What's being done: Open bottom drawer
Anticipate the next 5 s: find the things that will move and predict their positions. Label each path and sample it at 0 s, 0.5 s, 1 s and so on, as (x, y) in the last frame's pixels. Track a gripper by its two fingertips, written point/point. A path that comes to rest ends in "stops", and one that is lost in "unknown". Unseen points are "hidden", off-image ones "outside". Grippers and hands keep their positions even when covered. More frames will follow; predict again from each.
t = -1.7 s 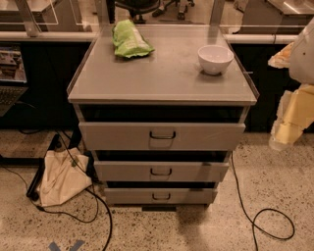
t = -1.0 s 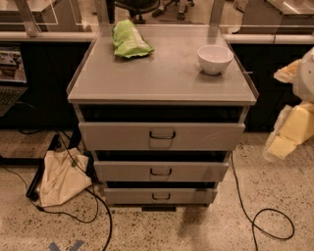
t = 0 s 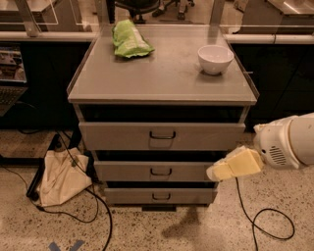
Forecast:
robot gripper with yellow fingers: (209, 174)/(255, 128) (208, 170)/(257, 125) (198, 177)/(248, 137) (187, 182)/(239, 150) (187, 174)/(241, 149) (182, 191)/(234, 160) (178, 205)/(231, 177) (177, 212)/(228, 191) (178, 211)/(224, 194) (186, 207)/(216, 195) (194, 202)/(208, 196)

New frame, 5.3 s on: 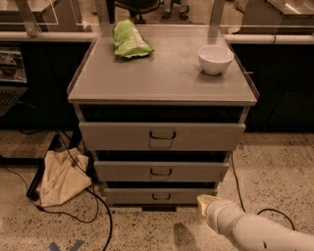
robot gripper with yellow fingers: (199, 199)/(203, 196) (201, 198)/(205, 196) (199, 201)/(203, 200) (196, 203)/(200, 201) (195, 201)/(199, 200) (195, 199)/(199, 198) (195, 197)/(199, 195) (197, 186)/(201, 185) (195, 184)/(199, 183) stops

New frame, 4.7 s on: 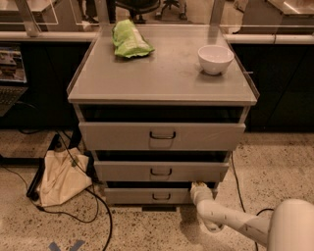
grey drawer with black handle: (161, 193) (161, 193) (161, 193) (161, 193) (161, 193) (161, 193) (161, 195) (161, 199) (161, 202) stops
robot gripper with yellow fingers: (193, 183)/(198, 182) (194, 184)/(198, 183) (194, 185)/(198, 184) (193, 186)/(197, 184) (192, 186)/(196, 185) (191, 187)/(195, 186) (192, 189)/(196, 188) (196, 194)/(199, 193) (199, 199)/(202, 197) (199, 200)/(202, 198) (195, 198)/(198, 196)

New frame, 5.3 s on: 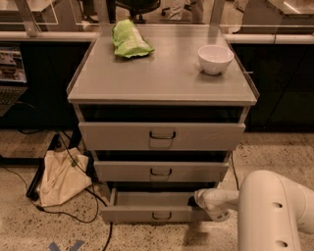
grey drawer with black handle: (161, 204) (161, 206) (161, 213) (161, 214) (161, 214) (161, 215) (161, 217) (162, 221) stops
robot gripper with yellow fingers: (194, 198)/(197, 196) (195, 204)/(198, 202) (200, 212)/(203, 209) (197, 216)/(200, 213) (195, 220)/(198, 216) (194, 223)/(196, 220) (195, 226)/(197, 223) (196, 228)/(199, 225) (199, 225)/(201, 221) (194, 215)/(205, 213) (183, 216)/(216, 215)

